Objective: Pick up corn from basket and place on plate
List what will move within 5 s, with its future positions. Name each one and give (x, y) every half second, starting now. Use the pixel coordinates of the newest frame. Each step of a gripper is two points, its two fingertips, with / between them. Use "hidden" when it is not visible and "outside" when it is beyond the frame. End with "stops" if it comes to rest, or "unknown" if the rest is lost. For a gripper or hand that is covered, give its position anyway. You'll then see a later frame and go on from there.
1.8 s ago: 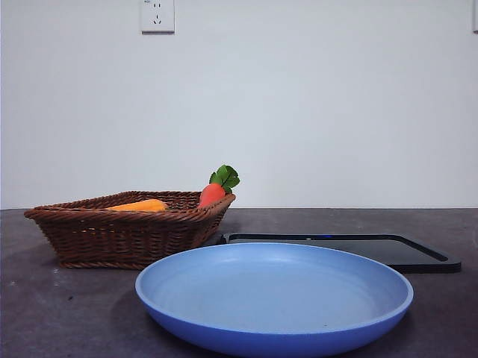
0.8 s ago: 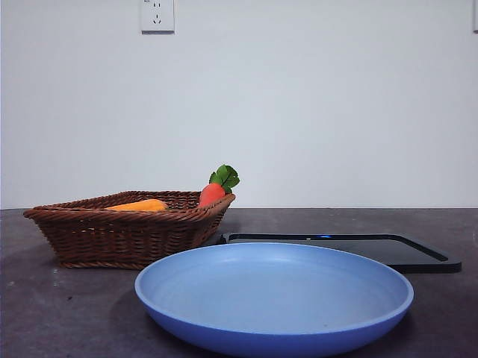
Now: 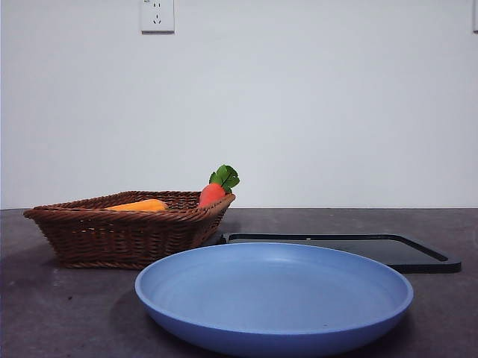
blue plate: (274, 298) (274, 298) (274, 298) (274, 298) (276, 299) (289, 265) (317, 193) (344, 151) (343, 150) (342, 163) (338, 227)
orange corn cob: (134, 211) (134, 211) (134, 211) (134, 211) (134, 211) (134, 211) (134, 211) (134, 211) (134, 211) (138, 194) (179, 131)
left gripper: outside outside (12, 25)/(0, 48) (12, 25)/(0, 48) (14, 30)/(0, 53) (49, 61)/(18, 84) (113, 132)/(67, 146) (149, 204)/(110, 201) (146, 216)/(111, 212) (147, 202)/(118, 195) (209, 137)/(168, 128)
right gripper: outside outside (437, 81)/(462, 112) (358, 196)/(399, 222) (358, 269)/(388, 279) (378, 247)/(390, 250) (403, 178)/(415, 182) (428, 145)/(440, 149) (427, 144)/(439, 149) (424, 156)/(436, 160) (419, 216)/(430, 220)

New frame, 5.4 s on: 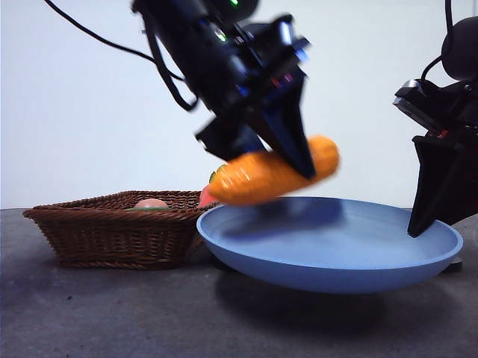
blue plate: (329, 244) (329, 243) (325, 230) (323, 198) (316, 221) (314, 236) stops
orange corn cob: (274, 172) (296, 215) (313, 212) (341, 193) (328, 215) (325, 229) stops
left gripper: (311, 177)/(265, 169) (332, 220)/(289, 207) (325, 168)/(282, 174) (291, 32)/(256, 59) (275, 0)/(243, 14) (271, 0)/(240, 16) (265, 0)/(233, 19) (263, 0)/(231, 19) (270, 0)/(238, 10) (270, 0)/(238, 10) outside
right gripper: (412, 235)/(422, 238) (411, 234)/(421, 237) (405, 221)/(416, 225) (396, 188)/(406, 193) (379, 212)/(390, 218) (388, 201)/(407, 212) (406, 137)/(431, 155) (415, 83)/(442, 107) (433, 112)/(477, 138) (430, 109)/(477, 136) (430, 109)/(477, 136)

